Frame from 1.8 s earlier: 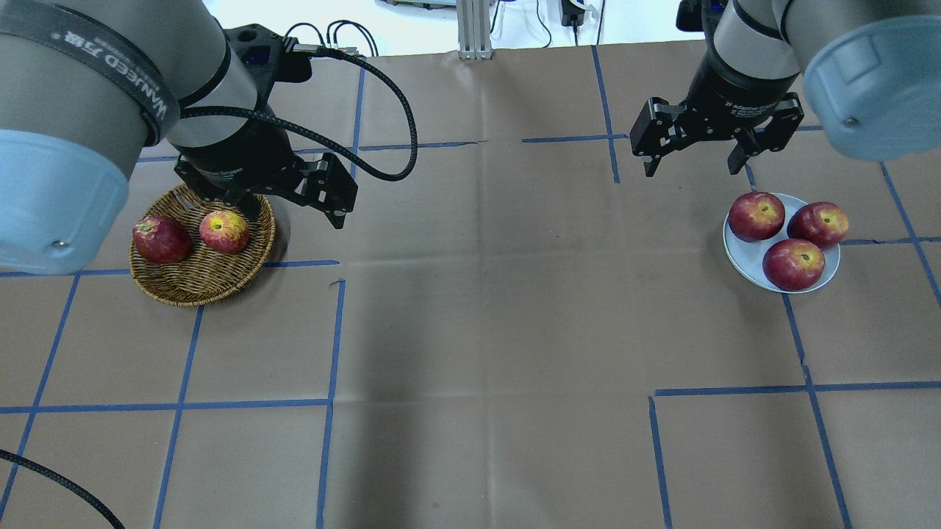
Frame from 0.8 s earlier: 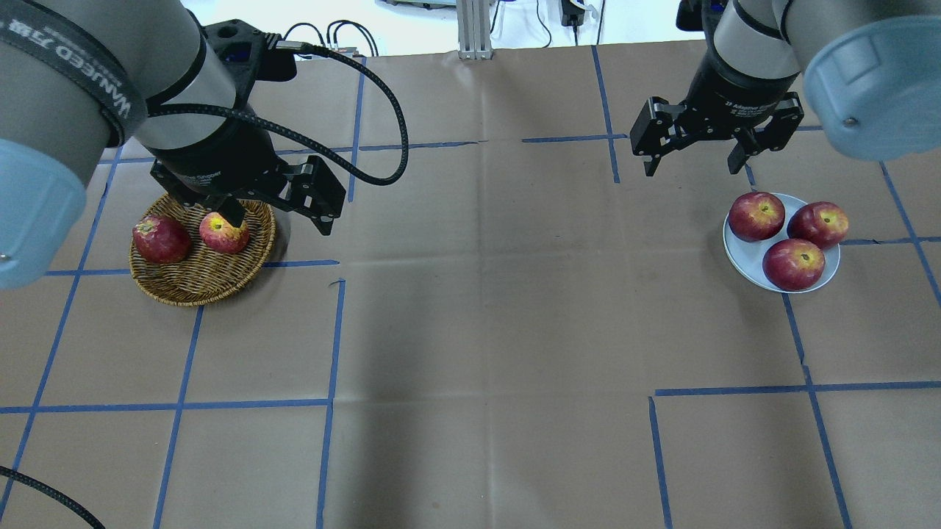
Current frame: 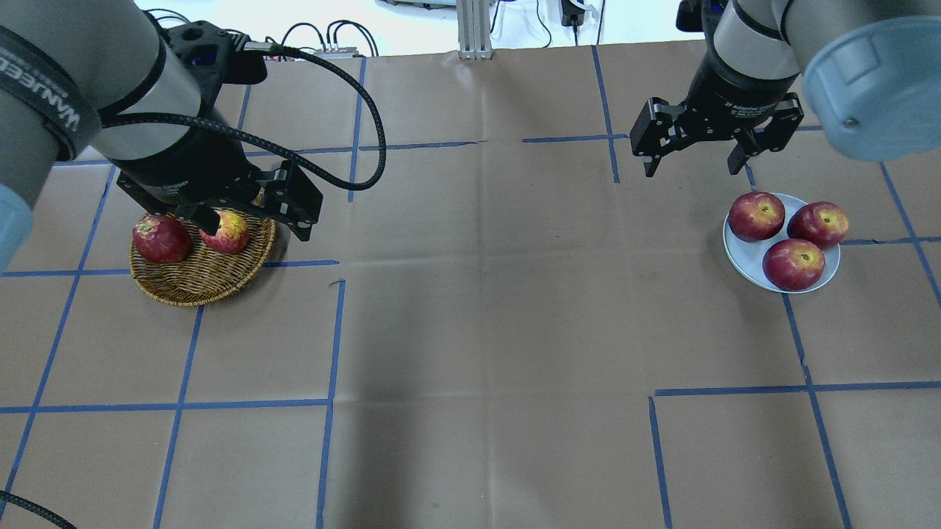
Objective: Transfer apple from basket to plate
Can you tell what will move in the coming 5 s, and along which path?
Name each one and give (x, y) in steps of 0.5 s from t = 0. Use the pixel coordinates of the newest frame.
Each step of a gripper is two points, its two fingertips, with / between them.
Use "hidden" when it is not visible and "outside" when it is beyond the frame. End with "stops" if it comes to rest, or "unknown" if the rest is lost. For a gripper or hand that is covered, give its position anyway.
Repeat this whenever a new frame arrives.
red-yellow apple: (223, 231) (223, 231) (223, 231) (223, 231) (223, 231) (223, 232) (222, 218) (324, 201) (419, 220) (459, 233) (474, 236)
robot's left gripper: (226, 215)/(309, 216) (175, 198)/(249, 194) (184, 186)/(240, 191) (197, 191)/(244, 198) (211, 205)/(255, 212) (222, 222)/(262, 227) (226, 215)/(253, 217) (312, 184)/(342, 183) (420, 209)/(449, 207) (470, 216)/(498, 214) (476, 224)/(513, 222)

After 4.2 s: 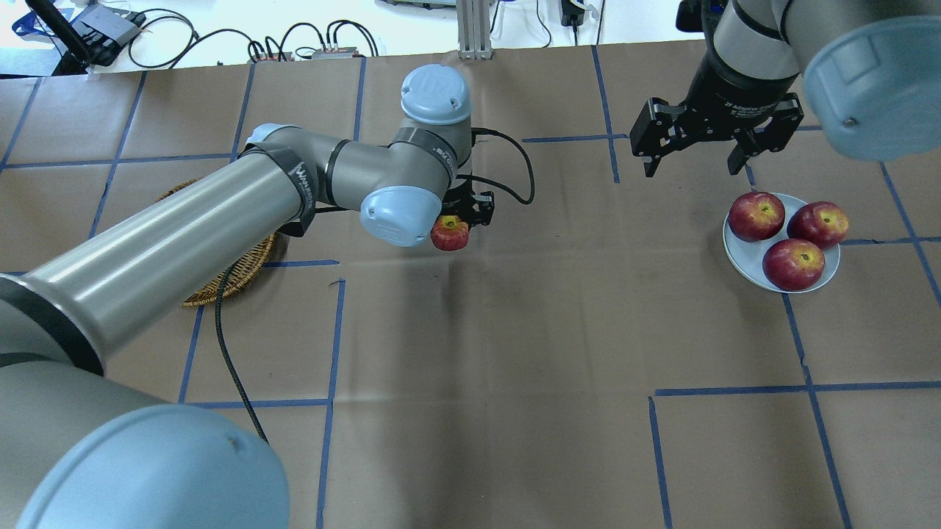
red-yellow apple: (450, 231) (465, 234) (479, 238) (487, 240) stops
robot's left gripper: (442, 214)/(471, 212) (477, 220)/(507, 218) (472, 222)/(518, 219) (442, 182)/(498, 178) (291, 149)/(363, 148) (219, 169)/(301, 167) (206, 171)/(287, 167) stops
robot's right gripper: (651, 170)/(728, 168) (651, 170)/(728, 169) (651, 171)/(728, 169) (651, 170)/(728, 169) (651, 171)/(728, 169) (650, 170)/(727, 168) (584, 168)/(657, 165) (487, 176)/(553, 176) (455, 207)/(514, 208) (463, 224)/(516, 224) (466, 233)/(516, 233)

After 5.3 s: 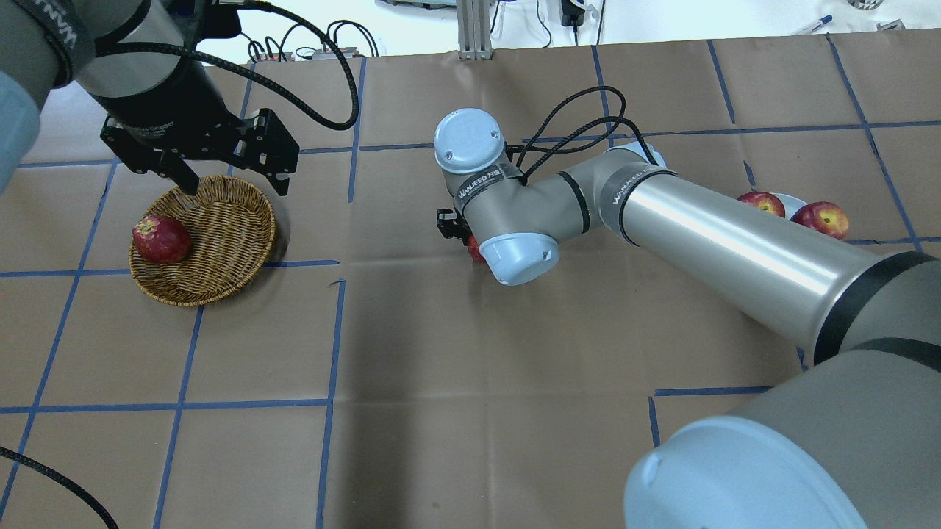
red-yellow apple: (487, 240) (496, 216) (544, 182) (655, 162) (752, 179) (821, 196) (813, 209) (809, 214) stops
robot's right gripper: (469, 237)/(514, 237) (478, 221)/(508, 222) (520, 178)/(556, 179) (660, 137)/(700, 133) (781, 150)/(820, 144) (799, 196)/(834, 191) (793, 208)/(827, 203) (790, 212)/(828, 207) (792, 196)/(849, 188) (767, 154)/(832, 143) (693, 165)/(766, 155)

